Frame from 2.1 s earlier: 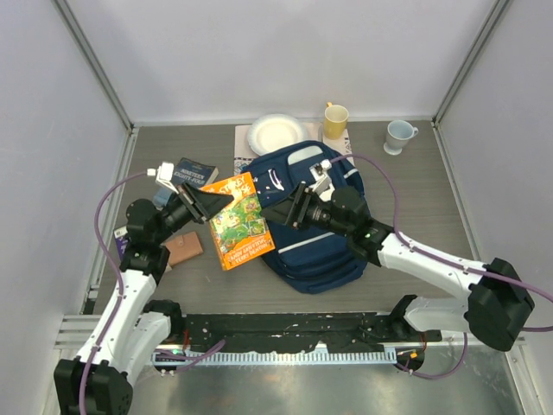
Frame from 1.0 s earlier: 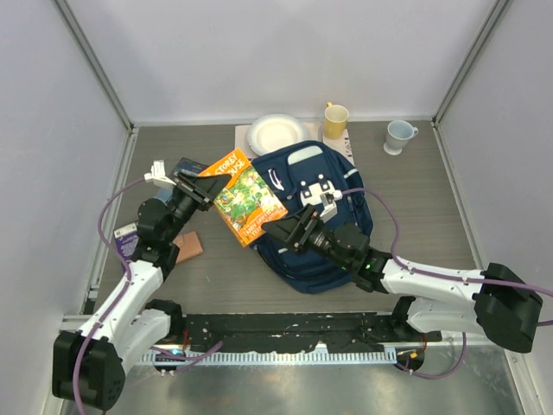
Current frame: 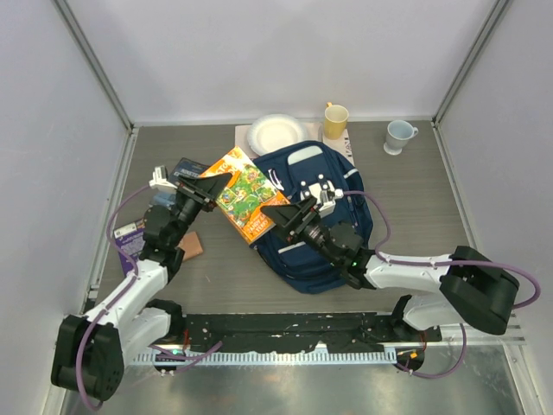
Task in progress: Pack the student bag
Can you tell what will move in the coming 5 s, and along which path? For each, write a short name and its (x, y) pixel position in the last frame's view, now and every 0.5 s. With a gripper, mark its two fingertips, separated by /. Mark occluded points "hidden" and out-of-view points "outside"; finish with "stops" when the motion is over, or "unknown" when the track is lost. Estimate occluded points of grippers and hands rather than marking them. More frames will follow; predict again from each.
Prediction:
orange paperback book: (245, 195) (254, 197) (287, 195) (376, 192) (414, 205) (411, 211) (405, 217) (400, 224) (400, 229) (381, 231) (342, 229)
robot's left gripper: (230, 176)/(229, 173) (232, 177)/(231, 174) (230, 189)/(239, 176) (273, 221)/(300, 231) (308, 239)/(328, 263) (311, 243)/(321, 256) (319, 247)/(319, 247) (321, 221)/(321, 221) (313, 208)/(313, 208) (308, 196)/(309, 196) (310, 194)/(310, 194)
robot's right gripper: (262, 208)/(265, 220) (262, 207)/(263, 211) (294, 206)/(296, 209) (384, 207)/(389, 212) (415, 221)/(420, 226) (410, 225)/(416, 230) (413, 232)/(418, 237) (414, 241)/(418, 245) (400, 241)/(404, 246) (394, 243)/(397, 247) (346, 244)/(350, 247)

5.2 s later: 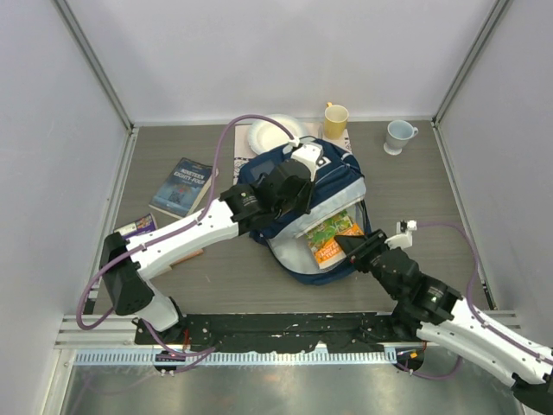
robot's left gripper: (310, 194)/(310, 194) (310, 193)/(310, 193) (309, 195)/(310, 195) (308, 197)/(308, 197) (306, 198)/(307, 198) (306, 196)/(306, 196) (306, 197)/(307, 197) (307, 197)/(307, 197) (307, 197)/(307, 197) (308, 197)/(308, 197) (312, 213)/(312, 213)
robot's right gripper: (336, 238)/(339, 242) (321, 220)/(323, 224) (306, 200)/(308, 205) (298, 201)/(300, 206) (300, 194)/(304, 204) (309, 194)/(317, 211) (315, 211)/(318, 215) (307, 194)/(309, 199) (311, 198)/(321, 215) (323, 206)/(335, 223) (364, 233)/(377, 251)

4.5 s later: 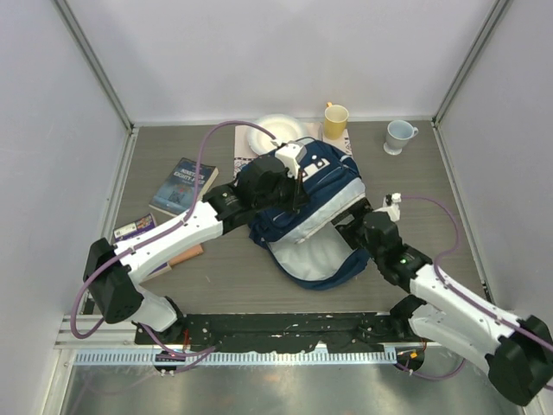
blue Nineteen Eighty-Four book: (184, 188) (184, 188) (184, 188) (184, 188) (184, 188) (184, 189) (187, 190) (193, 192) (195, 192) (195, 194) (196, 196)
robot's left gripper: (308, 197)/(308, 198) (312, 216)/(314, 216) (278, 195)/(308, 203) (187, 189)/(216, 180) (156, 174)/(181, 161) (153, 182)/(177, 172) (163, 193)/(184, 181) (171, 209)/(190, 194) (173, 210)/(190, 195) (176, 215)/(192, 201) (178, 218)/(193, 204)
robot's right gripper: (326, 209)/(338, 225) (369, 233)/(381, 251) (373, 219)/(388, 236) (323, 211)/(339, 222) (278, 213)/(296, 220) (245, 206)/(264, 211) (219, 197)/(237, 203) (206, 209)/(226, 212) (204, 203)/(219, 204) (208, 204)/(218, 204) (210, 205)/(218, 205)

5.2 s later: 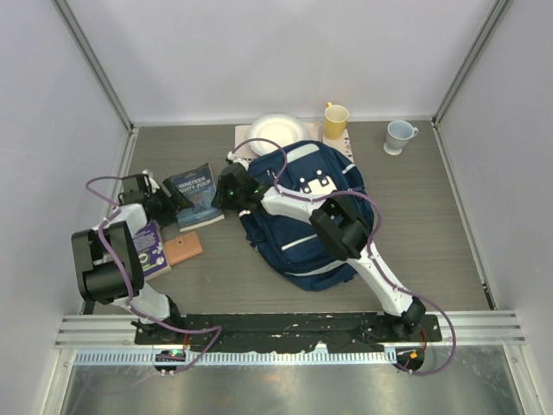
blue Nineteen Eighty-Four book: (196, 197) (200, 200) (206, 200) (213, 190) (229, 191) (264, 218) (280, 232) (283, 236) (280, 239) (275, 240) (260, 229)
robot's left gripper: (179, 218)/(194, 204) (177, 217)/(194, 202) (171, 201)/(190, 184) (169, 201)/(188, 183) (167, 181)/(185, 163) (217, 212)/(232, 198) (237, 238)/(252, 225) (259, 242)/(273, 231) (268, 240)/(279, 231) (268, 232)/(270, 230) (251, 222)/(254, 221)
robot's right gripper: (212, 206)/(219, 207) (214, 205)/(216, 205) (219, 205)/(222, 205) (226, 187)/(228, 188) (234, 166)/(237, 167) (281, 199)/(283, 200) (303, 238)/(305, 239) (304, 243)/(306, 244) (302, 250)/(303, 252) (297, 249)/(305, 254) (303, 235)/(313, 241)

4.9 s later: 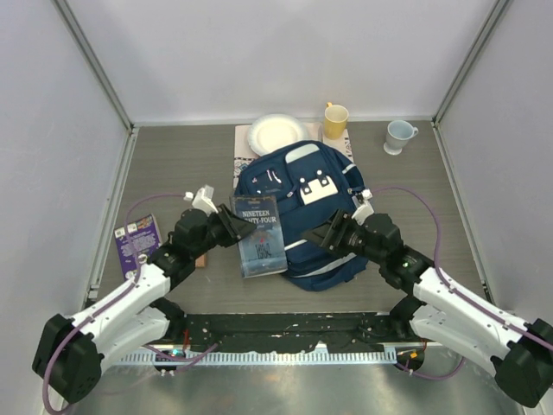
blue Nineteen Eighty-Four book: (259, 235) (262, 196) (269, 186) (270, 183) (272, 181) (271, 181) (280, 186) (327, 196) (393, 202) (411, 206) (421, 207)
robot's left gripper: (251, 226)/(255, 224) (254, 187)/(257, 185) (260, 178)/(263, 176) (264, 178)/(266, 176) (264, 175)/(266, 173) (263, 177)/(265, 175) (261, 195)/(269, 185) (241, 226)/(260, 219) (241, 240)/(265, 239) (246, 232)/(272, 235) (280, 235)/(308, 246)
robot's right gripper: (302, 236)/(313, 242) (293, 240)/(301, 248) (281, 232)/(285, 243) (281, 212)/(282, 224) (286, 201)/(283, 210) (286, 198)/(284, 204) (292, 198)/(292, 200) (333, 209)/(335, 211) (393, 217)/(396, 220) (405, 221)/(409, 224) (416, 222)/(420, 225)

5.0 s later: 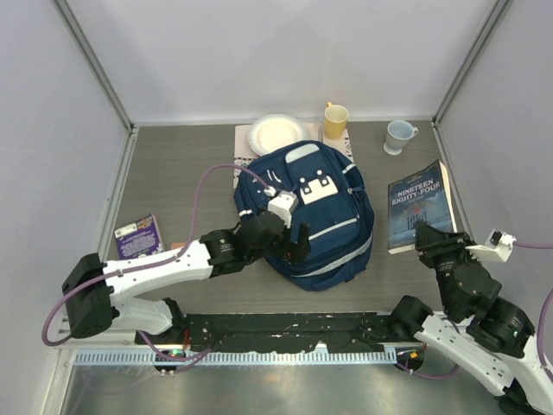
blue Nineteen Eighty-Four book: (422, 207) (425, 213) (426, 214) (426, 214) (426, 214) (426, 216) (425, 219) (400, 229) (353, 239) (331, 231) (315, 226)
robot's left gripper: (282, 236)/(310, 248) (297, 237)/(325, 251) (309, 248)/(333, 267) (329, 258)/(347, 274) (335, 263)/(349, 275) (339, 261)/(339, 261) (325, 224)/(325, 224) (314, 198)/(314, 198) stops
robot's right gripper: (418, 222)/(421, 226) (422, 228)/(426, 231) (422, 228)/(425, 231) (421, 228)/(425, 231) (421, 228)/(425, 232) (421, 230)/(425, 233) (424, 232)/(427, 235) (404, 240)/(407, 243) (353, 249)/(355, 252) (333, 242)/(335, 245) (323, 228)/(324, 231)

